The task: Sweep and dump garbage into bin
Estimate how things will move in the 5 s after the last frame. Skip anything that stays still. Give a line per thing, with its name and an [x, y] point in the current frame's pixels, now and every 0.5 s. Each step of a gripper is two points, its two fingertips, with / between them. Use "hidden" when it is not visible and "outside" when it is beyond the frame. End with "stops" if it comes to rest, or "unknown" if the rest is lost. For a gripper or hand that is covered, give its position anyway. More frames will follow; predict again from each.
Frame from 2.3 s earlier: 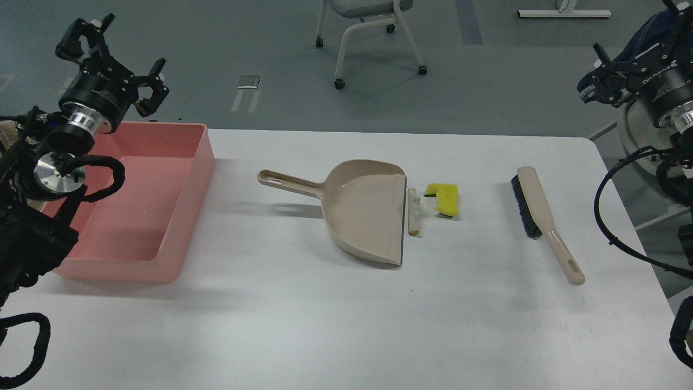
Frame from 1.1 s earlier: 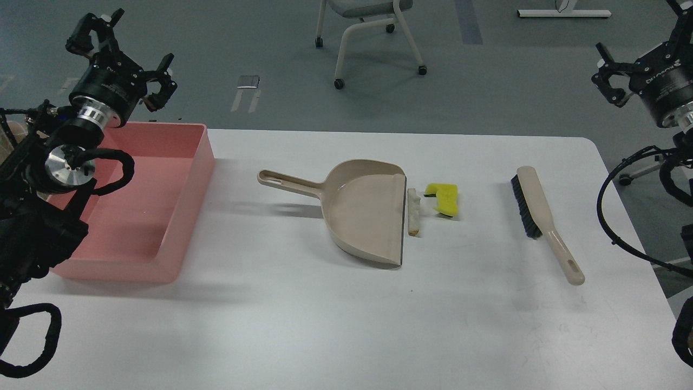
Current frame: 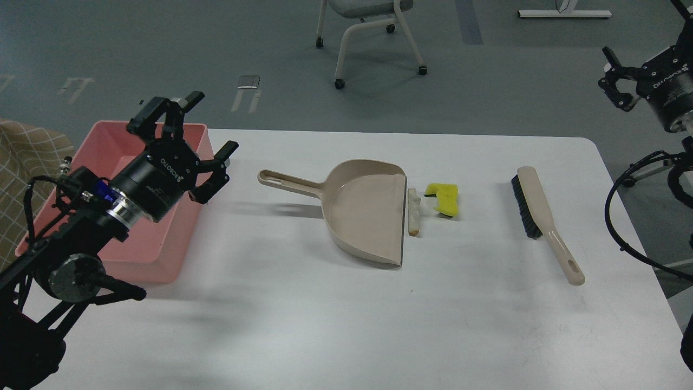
beige dustpan: [356, 207] [356, 207] [356, 207] [356, 207] [356, 207] [360, 190] [363, 173] [362, 165] [358, 179] [353, 195] [350, 201]
robot's left gripper: [194, 83]/[229, 128] [242, 164]/[255, 201] [278, 175]/[284, 207] [281, 171]/[285, 202] [286, 166]/[289, 188] [288, 166]/[291, 185] [289, 169]/[290, 174] [289, 151]/[289, 155] [280, 148]/[279, 152] [281, 172]/[281, 176] [281, 176]/[280, 180]
robot's right gripper: [673, 0]/[609, 44] [682, 3]/[616, 49] outside/[626, 47] outside/[625, 45] outside/[624, 48] [689, 2]/[622, 50] [691, 6]/[625, 53] outside/[676, 57] outside [643, 137]/[676, 160] [580, 198]/[615, 214]

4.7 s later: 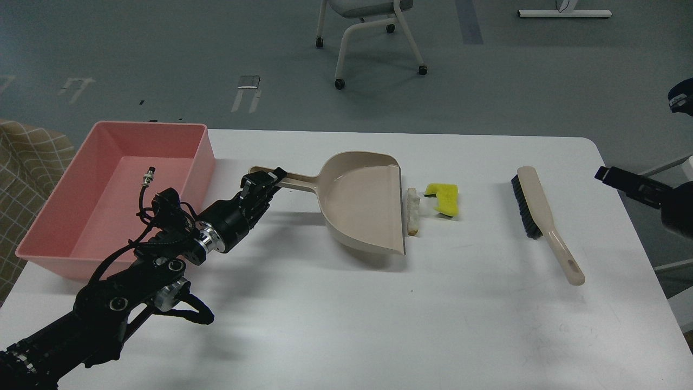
beige brush with black bristles: [540, 216] [540, 216] [540, 216] [540, 216] [540, 216] [526, 215] [473, 214] [404, 208] [413, 191] [511, 188] [557, 214]
yellow sponge piece: [444, 198] [444, 198] [444, 198] [444, 198] [444, 198] [444, 198] [420, 197] [358, 192] [353, 185] [355, 183] [357, 175]
bread slice piece: [413, 212] [413, 212] [413, 212] [413, 212] [413, 212] [413, 212] [400, 214] [363, 221] [355, 220] [357, 217] [361, 210]
robot's right gripper: [601, 170]/[635, 186] [559, 219]/[594, 232] [537, 232]/[575, 246] [534, 236]/[570, 250] [547, 248]/[547, 248] [541, 236]/[541, 236] [483, 246]/[483, 246] [419, 246]/[419, 246] [414, 228]/[414, 228] [517, 221]/[517, 221] [562, 248]/[562, 248]

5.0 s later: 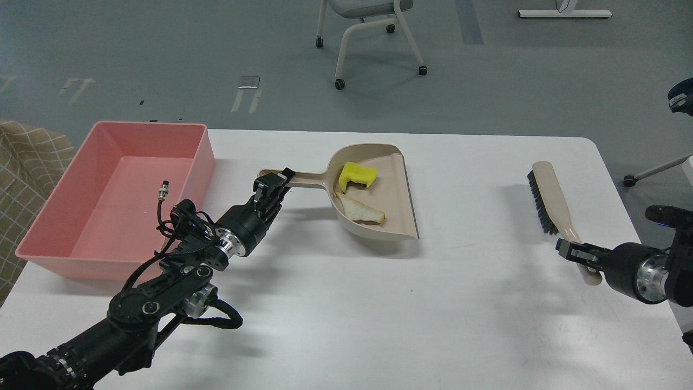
beige dustpan: [363, 190] [360, 186] [315, 157] [253, 124] [158, 121] [76, 131] [63, 120] [91, 95] [229, 110] [337, 178] [354, 199]
beige brush with black bristles: [558, 213] [549, 229] [544, 233] stops
yellow sponge piece: [357, 175] [355, 172] [310, 147] [247, 118] [152, 120] [88, 139] [177, 188] [180, 163] stops
bread slice piece: [361, 210] [360, 207] [317, 182] [258, 153] [172, 153] [99, 170] [121, 185] [174, 188] stops
robot's left gripper: [291, 174]/[290, 178] [288, 172]/[288, 176] [265, 140]/[266, 145] [172, 112]/[173, 118] [14, 127]/[18, 133] outside outside outside [149, 87]/[149, 93] [264, 161]/[264, 166] [283, 182]/[280, 206]
robot's right gripper: [562, 247]/[562, 247] [546, 248]/[581, 258] [572, 177]/[601, 202] [586, 94]/[571, 138] [596, 88]/[571, 133] [595, 95]/[569, 139] [600, 94]/[568, 139] [598, 89]/[565, 134] [602, 79]/[567, 126] [598, 75]/[563, 122] [594, 79]/[559, 126]

